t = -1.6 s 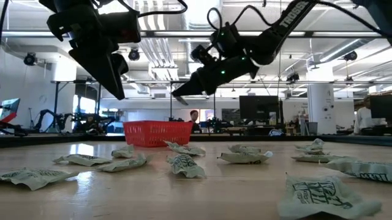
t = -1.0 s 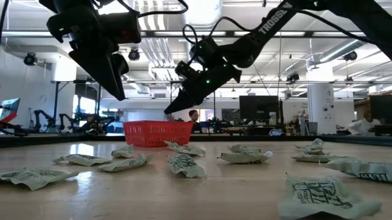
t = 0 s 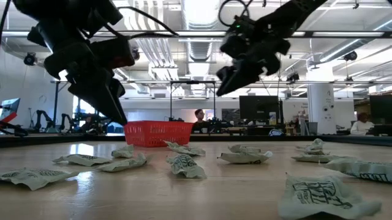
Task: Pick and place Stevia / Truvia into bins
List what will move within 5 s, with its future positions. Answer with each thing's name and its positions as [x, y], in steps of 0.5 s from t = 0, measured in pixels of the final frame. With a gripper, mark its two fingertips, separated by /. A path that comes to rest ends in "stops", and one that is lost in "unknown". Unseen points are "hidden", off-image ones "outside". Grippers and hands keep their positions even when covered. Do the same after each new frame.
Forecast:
pale green sweetener packet: [123, 152] [123, 152] [126, 145] [134, 130] [142, 114] [146, 105] hidden hidden hidden hidden hidden
pale green sweetener packet: [176, 146] [176, 146] [176, 146] [176, 146] [176, 146] [176, 146] [176, 146] [180, 146] [192, 147] [202, 143] [198, 129]
robot's left gripper: [123, 123]/[119, 120] [123, 151]/[117, 150] [128, 154]/[125, 154] [130, 134]/[130, 134] [144, 96]/[144, 96] [145, 103]/[145, 105] [144, 94]/[147, 99] [140, 75]/[142, 78] [137, 60]/[139, 60] [138, 57]/[139, 57] [138, 56]/[139, 56]
robot's right gripper: [225, 91]/[219, 94] [259, 77]/[252, 80] [265, 67]/[257, 70] [262, 67]/[255, 69] [247, 80]/[239, 82] [205, 105]/[198, 107] [183, 132]/[177, 134] [178, 142]/[175, 143] [196, 148]/[193, 148] [206, 150]/[205, 150] [180, 110]/[180, 110]

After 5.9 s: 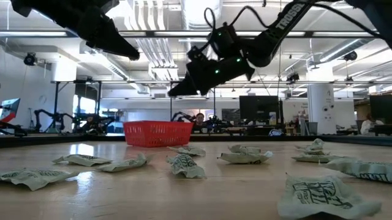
pale green sweetener packet: [174, 92] [160, 110] hidden hidden hidden hidden hidden hidden hidden hidden hidden
pale green sweetener packet: [82, 160] [82, 160] [82, 160] [82, 160] [82, 160] [91, 160] [99, 145] [149, 89] [153, 106] [150, 111] [147, 117]
robot's left gripper: [138, 57]/[138, 55] [138, 59]/[138, 58] [122, 91]/[113, 86] [117, 129]/[104, 126] [91, 141]/[65, 137] [84, 157]/[66, 158] [91, 141]/[90, 141] [142, 88]/[141, 88] [145, 105]/[145, 106] stops
robot's right gripper: [169, 94]/[169, 94] [162, 100]/[163, 101] [191, 110]/[190, 112] [239, 127]/[233, 131] [248, 131]/[243, 135] [250, 113]/[244, 118] [253, 105]/[247, 110] [248, 114]/[244, 116] [247, 114]/[244, 116] [250, 119]/[247, 121] [279, 135]/[278, 135]

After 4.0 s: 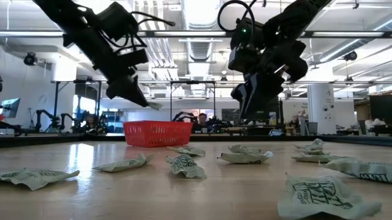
pale green sweetener packet: [153, 106] [150, 111] [147, 117] [145, 121] stops
pale green sweetener packet: [308, 148] [308, 148] [308, 148] [308, 148] [308, 148] [307, 147] [308, 148] [306, 146] [281, 135] [229, 110] [184, 96]
robot's left gripper: [145, 105]/[145, 106] [145, 105]/[145, 108] [145, 104]/[145, 108] [145, 104]/[145, 108] [145, 104]/[145, 108] [145, 104]/[145, 108] [145, 105]/[145, 108] [145, 105]/[145, 108] [145, 104]/[145, 108] [134, 98]/[135, 100] [133, 87]/[133, 86]
robot's right gripper: [247, 114]/[244, 116] [250, 119]/[247, 121] [279, 135]/[278, 135] [294, 143]/[293, 144] [308, 137]/[307, 138] [303, 141]/[300, 142] [308, 145]/[303, 146] [310, 150]/[306, 149] [272, 134]/[272, 134] [202, 72]/[202, 72] [183, 90]/[183, 90]

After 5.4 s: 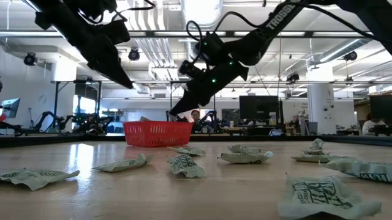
pale green sweetener packet: [34, 178] [34, 178] [34, 178] [34, 178] [34, 178] [36, 178] [52, 160] [77, 130] [104, 115] [133, 109] [149, 110]
robot's left gripper: [131, 88]/[131, 86] [129, 86]/[126, 83] [111, 92]/[102, 81] [93, 121]/[75, 113] [76, 134]/[33, 130] [72, 152]/[24, 156] [55, 169]/outside [52, 159]/[42, 161] [148, 81]/[148, 81] [153, 97]/[153, 97] [156, 109]/[156, 109]
robot's right gripper: [171, 113]/[171, 113] [176, 109]/[176, 108] [217, 85]/[209, 90] [249, 70]/[239, 75] [271, 49]/[260, 54] [274, 48]/[264, 52] stops

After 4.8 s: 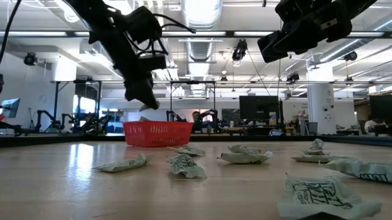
pale green sweetener packet: [149, 106] [149, 116] hidden hidden hidden hidden hidden hidden hidden hidden hidden
pale green sweetener packet: [317, 145] [317, 145] [317, 145] [317, 145] [317, 145] [317, 145] [317, 145] [317, 145] [326, 145] [327, 145] [330, 145]
robot's left gripper: [155, 108]/[155, 108] [157, 110]/[157, 111] [161, 103]/[162, 106] [163, 100]/[162, 103] stops
robot's right gripper: [273, 49]/[265, 53] [273, 49]/[265, 52] [282, 90]/[278, 92] [298, 110]/[295, 111] [306, 125]/[303, 125] [298, 132]/[297, 132] [308, 135]/[309, 135] [317, 139]/[318, 139] [332, 140]/[333, 139] [335, 141]/[334, 141] [340, 152]/[338, 152]

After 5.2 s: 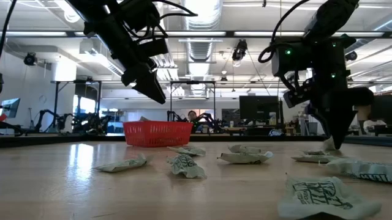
pale green sweetener packet: [331, 144] [323, 137] [265, 97] [210, 66] [190, 91] [173, 111] hidden hidden hidden hidden hidden
robot's left gripper: [163, 100]/[162, 103] [163, 100]/[162, 103] [152, 91]/[151, 93] [141, 63]/[138, 61] [138, 63]/[134, 62] [138, 64]/[134, 62] [134, 69]/[130, 67] [111, 60]/[100, 48] [65, 85]/[41, 70] outside outside
robot's right gripper: [337, 150]/[336, 150] [327, 142]/[327, 142] [246, 103]/[246, 103] [206, 66]/[206, 66] [181, 108]/[181, 108] [176, 111]/[176, 111] [187, 108]/[188, 109] [233, 90]/[228, 94] [261, 94]/[255, 97] [265, 79]/[261, 81] [265, 82]/[261, 85]

